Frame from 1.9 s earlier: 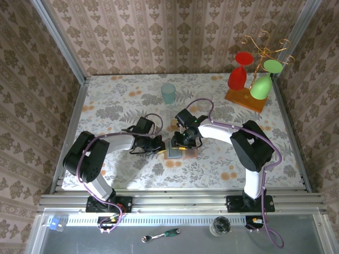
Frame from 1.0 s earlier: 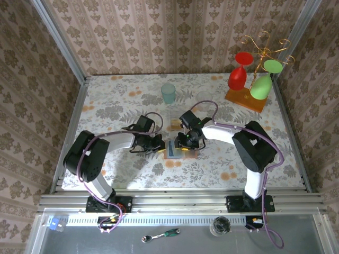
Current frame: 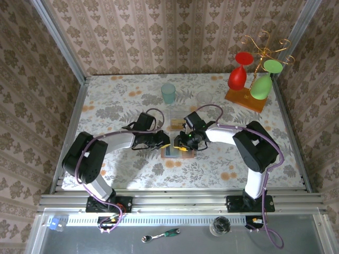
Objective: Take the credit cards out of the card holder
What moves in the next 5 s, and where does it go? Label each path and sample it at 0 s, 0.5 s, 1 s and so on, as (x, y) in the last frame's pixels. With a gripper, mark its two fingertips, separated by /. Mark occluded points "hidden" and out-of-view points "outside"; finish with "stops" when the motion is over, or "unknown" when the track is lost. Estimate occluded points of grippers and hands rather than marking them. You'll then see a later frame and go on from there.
robot's left gripper: (169, 144)/(170, 143) (170, 146)/(171, 145) (167, 147)/(169, 145) (170, 145)/(171, 144) (171, 146)/(172, 145) (175, 144)/(177, 143) (180, 144)/(184, 142) (180, 145)/(186, 142) (182, 145)/(188, 142) (174, 142)/(179, 139) (166, 145)/(169, 143)
robot's right gripper: (175, 146)/(179, 148) (174, 146)/(179, 148) (175, 146)/(179, 148) (175, 146)/(179, 148) (175, 146)/(179, 148) (181, 136)/(186, 138) (185, 136)/(190, 138) (187, 136)/(192, 139) (189, 136)/(195, 138) (183, 138)/(188, 141) (175, 141)/(180, 143)

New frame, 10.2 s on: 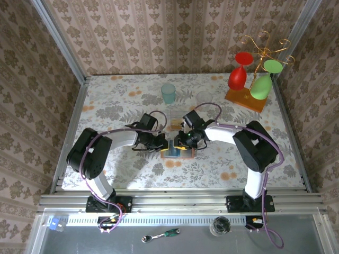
blue credit card: (174, 148) (175, 148) (175, 148) (175, 148) (175, 148) (175, 148) (179, 148) (183, 148) (187, 138) (186, 127) (183, 117)
robot's left gripper: (168, 148)/(168, 148) (169, 147)/(169, 147) (169, 148)/(169, 148) (169, 148)/(169, 148) (169, 148)/(169, 148) (169, 148)/(169, 148) (168, 148)/(169, 148) (169, 148)/(169, 148) (168, 146)/(168, 146) (163, 142)/(163, 142) (160, 144)/(160, 144)
robot's right gripper: (175, 146)/(178, 147) (175, 144)/(179, 145) (177, 146)/(181, 147) (177, 146)/(181, 148) (177, 146)/(180, 148) (177, 146)/(179, 147) (182, 145)/(183, 145) (186, 144)/(186, 144) (193, 137)/(193, 137) (192, 129)/(192, 129) (183, 115)/(183, 115)

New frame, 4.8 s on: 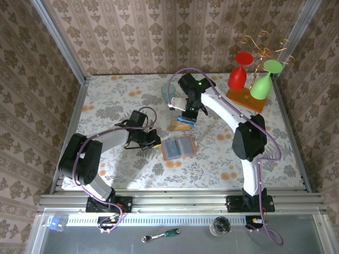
blue credit card: (186, 121) (181, 113) (181, 112) (182, 115) stops
robot's left gripper: (161, 144)/(161, 144) (160, 145)/(160, 145) (159, 146)/(159, 146) (159, 146)/(159, 146) (159, 146)/(159, 146) (162, 147)/(162, 147) (164, 149)/(164, 149) (164, 147)/(164, 147) (163, 146)/(163, 146) (163, 145)/(163, 145) (163, 150)/(163, 150)
robot's right gripper: (186, 118)/(186, 118) (181, 110)/(181, 110) (181, 109)/(181, 109) (181, 105)/(181, 102) (182, 111)/(182, 108) (184, 112)/(185, 107) (187, 116)/(190, 113) (185, 116)/(188, 113) (180, 126)/(184, 125) (173, 138)/(177, 139) (169, 143)/(175, 145)

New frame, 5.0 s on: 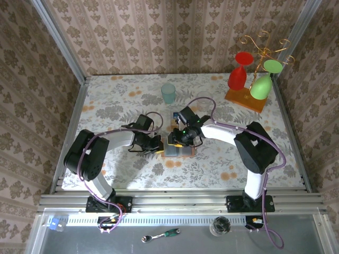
robot's left gripper: (163, 150)/(163, 150) (163, 150)/(163, 150) (163, 150)/(163, 150) (163, 150)/(163, 150) (163, 147)/(163, 146) (169, 144)/(170, 143) (168, 146)/(170, 145) (170, 145)/(172, 144) (173, 142)/(175, 141) (181, 143)/(184, 141) (183, 144)/(188, 141)
robot's right gripper: (169, 143)/(175, 145) (168, 145)/(174, 147) (170, 146)/(175, 148) (173, 146)/(179, 147) (175, 147)/(179, 148) (175, 147)/(180, 148) (175, 147)/(180, 148) (175, 147)/(180, 148) (178, 143)/(183, 145) (190, 143)/(195, 145) (193, 146)/(200, 147)

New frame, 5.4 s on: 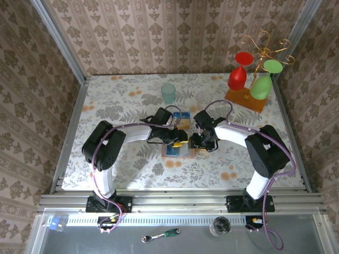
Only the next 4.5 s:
robot's left gripper: (183, 144)/(188, 141) (182, 144)/(188, 141) (181, 142)/(186, 139) (183, 140)/(188, 137) (186, 140)/(191, 138) (171, 141)/(175, 139) (167, 148)/(170, 146) stops
robot's right gripper: (192, 147)/(202, 148) (193, 147)/(203, 148) (195, 144)/(203, 145) (195, 141)/(204, 142) (197, 140)/(204, 142) (188, 139)/(195, 141) (182, 140)/(188, 141) (179, 142)/(184, 143) (176, 141)/(181, 142) (175, 142)/(179, 143)

